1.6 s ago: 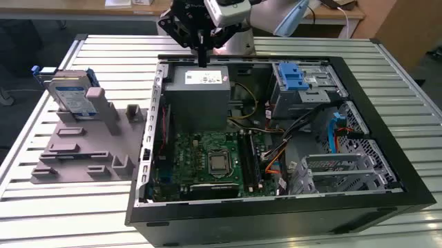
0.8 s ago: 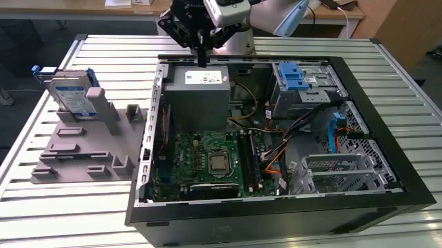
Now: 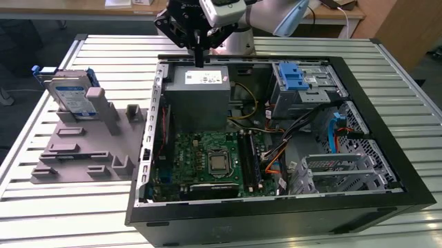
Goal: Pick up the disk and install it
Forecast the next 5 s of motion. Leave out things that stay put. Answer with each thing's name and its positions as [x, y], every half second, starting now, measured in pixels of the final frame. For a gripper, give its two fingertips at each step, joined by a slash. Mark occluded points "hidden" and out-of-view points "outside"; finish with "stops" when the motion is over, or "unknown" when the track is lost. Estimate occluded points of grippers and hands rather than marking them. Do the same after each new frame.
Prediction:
black robot gripper: [198, 67]/[200, 67] [197, 67]/[199, 67] [195, 67]/[197, 67] [194, 67]/[196, 67] [193, 67]/[195, 67] [191, 67]/[193, 67] [190, 68]/[192, 68] [189, 68]/[191, 68] stops

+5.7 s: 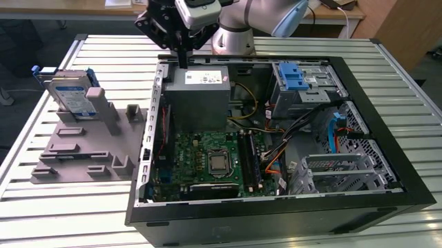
black robot gripper: [182, 68]/[184, 68] [180, 68]/[182, 68] [177, 68]/[179, 68] [175, 68]/[177, 68] [173, 69]/[175, 69] [171, 69]/[173, 69] [168, 69]/[170, 69] [166, 69]/[168, 69] [164, 70]/[166, 70] [162, 70]/[164, 70] [160, 70]/[162, 70]

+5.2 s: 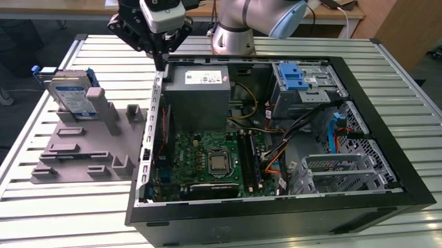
black robot gripper: [160, 70]/[162, 70] [157, 70]/[159, 70] [155, 71]/[157, 71] [152, 71]/[155, 71] [150, 71]/[152, 71] [147, 71]/[149, 71] [144, 72]/[146, 72] [141, 72]/[143, 72] [138, 72]/[140, 72] stops

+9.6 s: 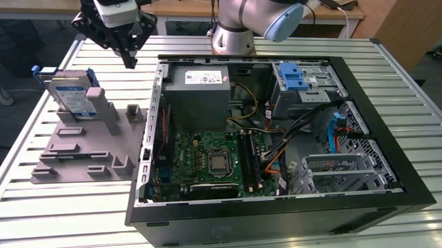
black robot gripper: [129, 68]/[131, 68] [127, 67]/[129, 67] [125, 67]/[127, 67] [123, 66]/[125, 66] [120, 65]/[122, 65] [118, 64]/[120, 64] [115, 64]/[117, 64] [112, 63]/[115, 63] [110, 62]/[112, 62] stops

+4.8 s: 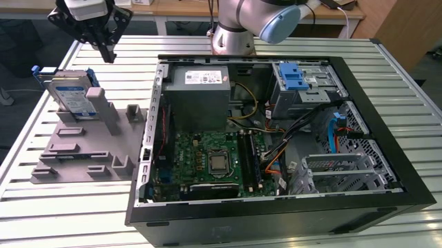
black robot gripper: [108, 62]/[110, 62] [107, 62]/[109, 62] [105, 62]/[107, 62] [104, 62]/[106, 62] [102, 62]/[104, 62] [100, 62]/[102, 62] [98, 63]/[100, 63] [96, 63]/[98, 63] [94, 63]/[96, 63] [92, 63]/[94, 63] [89, 63]/[91, 63]

